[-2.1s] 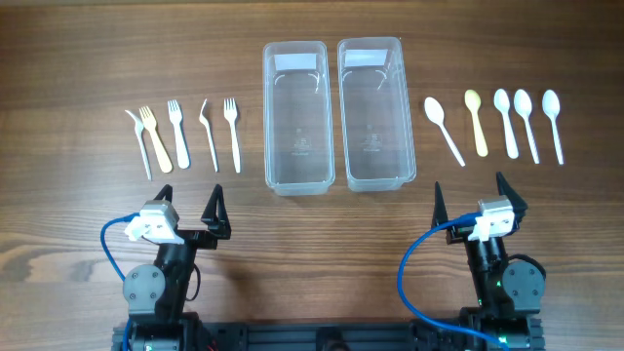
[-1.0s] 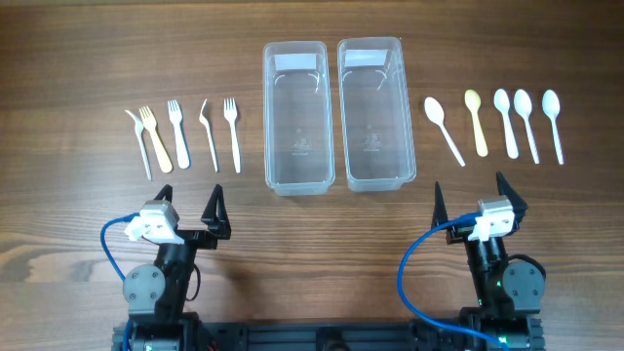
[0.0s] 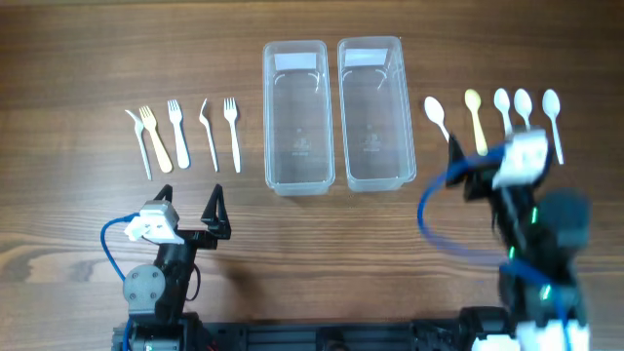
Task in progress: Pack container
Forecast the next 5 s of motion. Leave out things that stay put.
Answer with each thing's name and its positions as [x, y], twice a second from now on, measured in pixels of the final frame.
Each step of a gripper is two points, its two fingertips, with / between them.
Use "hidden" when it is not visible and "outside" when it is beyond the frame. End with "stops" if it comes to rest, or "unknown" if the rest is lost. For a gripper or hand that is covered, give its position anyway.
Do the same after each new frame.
white plastic spoon: [444, 130] [444, 130] [444, 130] [444, 130] [444, 130] [444, 130] [444, 130] [444, 130] [442, 130] [442, 118] [423, 86]
robot's right gripper: [453, 131]/[514, 120] [435, 109]/[485, 93] [432, 130]/[478, 112] [437, 127]/[479, 116] [435, 126]/[472, 112] [427, 133]/[463, 119] [430, 132]/[456, 122] [432, 133]/[454, 124] [439, 130]/[451, 125] [439, 126]/[440, 126] [457, 56]/[458, 55]

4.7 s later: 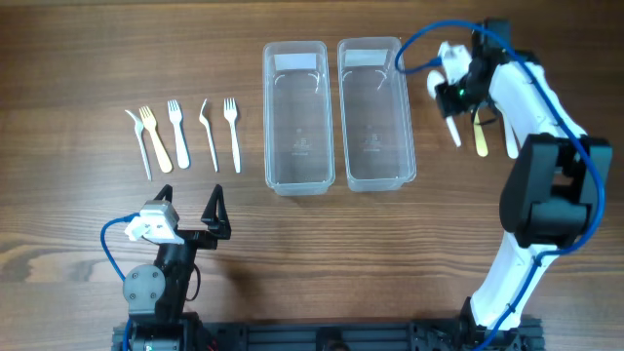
white plastic spoon: [445, 106] [409, 73] [378, 84] [365, 120] [363, 128] stops
robot's right gripper: [444, 100]/[445, 100] [423, 59]/[424, 59] [374, 78]/[375, 78] [357, 103]/[382, 101] [419, 83]/[459, 78] [491, 95]/[527, 94] [477, 109]/[509, 106] [463, 116]/[493, 114] [460, 121]/[488, 118] [477, 118]/[480, 118] [482, 96]/[483, 96]

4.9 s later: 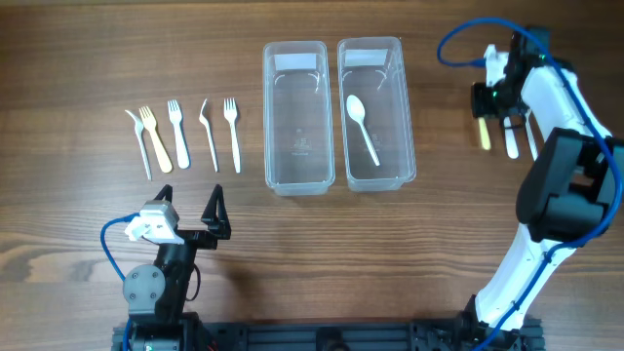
yellow plastic spoon: [482, 115] [467, 115] [452, 114] [444, 114] [444, 114] [444, 114] [444, 114] [443, 115] [448, 95] [456, 53] [401, 78]
robot's right gripper: [480, 107]/[482, 107] [450, 60]/[473, 56] [441, 84]/[461, 81] [432, 108]/[453, 105] [431, 113]/[449, 110] [433, 113]/[452, 110] [433, 113]/[452, 109] [432, 114]/[450, 111] [441, 115]/[443, 115] [453, 45]/[456, 45] [382, 64]/[384, 64]

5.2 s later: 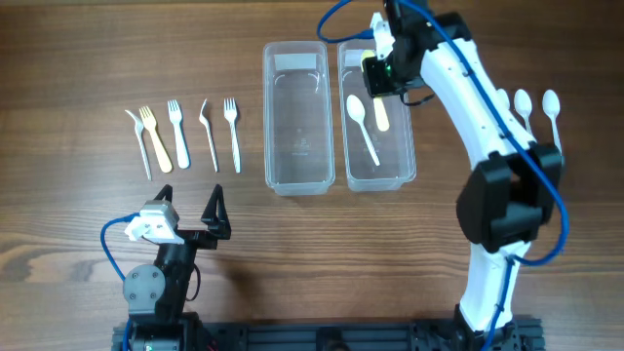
white plastic spoon: [363, 128] [369, 143] stops
yellow plastic spoon: [375, 90] [374, 116] [374, 116] [374, 116] [374, 116] [374, 116] [374, 116] [375, 116] [376, 116] [380, 117] [388, 116]
wide-handled white spoon: [506, 123] [506, 123] [506, 123] [506, 123] [506, 123] [505, 123] [503, 124] [462, 121] [407, 117] [359, 115] [372, 116]
robot's right gripper: [372, 89]/[376, 88] [373, 101]/[392, 99] [492, 90]/[514, 91] [503, 117]/[524, 118] [495, 121]/[514, 121] [496, 122]/[510, 122] [502, 121]/[505, 122] [491, 87]/[494, 87] [385, 71]/[388, 70] [357, 95]/[370, 93] [478, 80]/[517, 76]

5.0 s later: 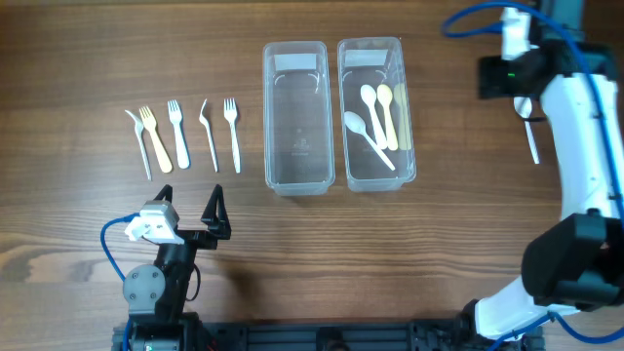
white plastic spoon: [527, 124] [527, 124] [527, 124] [519, 123] [498, 77] [421, 86] [366, 103] [363, 106] [361, 108] stops
robot's right gripper: [486, 81]/[525, 78] [516, 119]/[548, 121] [508, 120]/[535, 121] [516, 121]/[522, 121] [510, 75]/[512, 75] [393, 58]/[395, 57] [367, 90]/[382, 86] [498, 81]/[527, 80] [571, 111]/[607, 116] [545, 120]/[573, 122] [547, 127]/[555, 128]

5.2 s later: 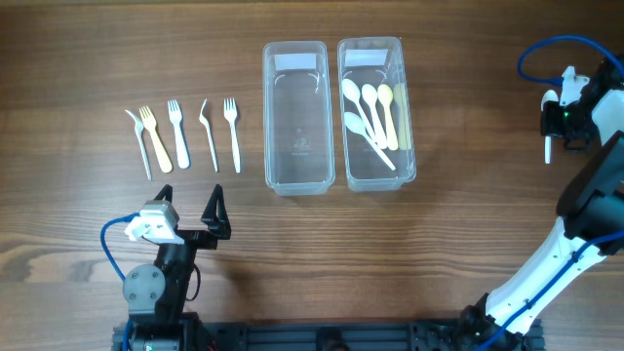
white plastic spoon: [549, 125] [517, 90] [430, 52] [376, 70] [366, 99] [364, 117] stops
robot's left gripper: [171, 186]/[217, 187] [171, 186]/[217, 187] [171, 186]/[217, 187] [171, 186]/[217, 187] [171, 186]/[217, 187] [171, 186]/[217, 187] [171, 186]/[217, 187] [169, 183]/[216, 185] [131, 171]/[189, 165] [132, 116]/[192, 114] [168, 133]/[208, 120]
robot's right gripper: [549, 127]/[550, 127] [518, 102]/[519, 102] [414, 51]/[415, 51] [370, 74]/[371, 74] [344, 100]/[384, 96] [429, 54]/[481, 57] [497, 62]/[554, 67] stops

